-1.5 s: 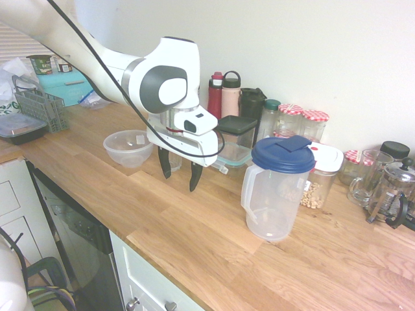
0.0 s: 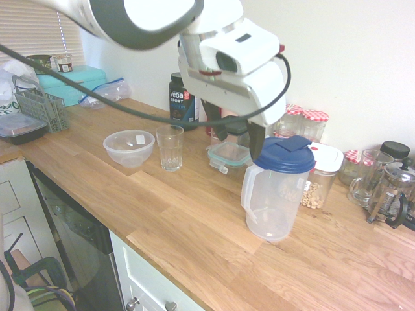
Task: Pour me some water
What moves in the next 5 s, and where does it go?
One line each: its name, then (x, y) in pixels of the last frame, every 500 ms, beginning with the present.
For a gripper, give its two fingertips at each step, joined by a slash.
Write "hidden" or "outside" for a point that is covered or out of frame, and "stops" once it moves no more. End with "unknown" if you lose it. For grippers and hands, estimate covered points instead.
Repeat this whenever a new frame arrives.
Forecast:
clear plastic pitcher with blue lid: (277, 187) (276, 187) (276, 187) (272, 183) (251, 163) (231, 143) (214, 135) (200, 136) (191, 138) (191, 141) (187, 142)
gripper: (262, 142)/(239, 126) (271, 165)/(247, 148) (276, 173)/(255, 158) (270, 169)/(259, 162) (264, 170)/(261, 168) (250, 136)/(247, 136) (223, 97)/(221, 97) (213, 96)/(210, 96) (216, 100)/(213, 101) (214, 103)/(212, 103) (211, 104)/(209, 105)

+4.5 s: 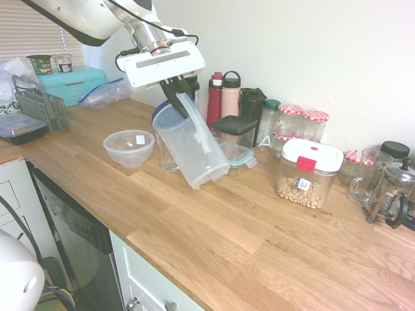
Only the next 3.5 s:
clear plastic pitcher with blue lid: (191, 141) (187, 140) (185, 111) (211, 126) (247, 161) (258, 171) (260, 182) (262, 186)
gripper: (214, 103)/(212, 104) (211, 104)/(209, 105) (213, 82)/(210, 82) (240, 100)/(237, 101) (262, 141)/(259, 140) (263, 157)/(261, 156) (264, 171)/(261, 170) (266, 178)/(259, 175)

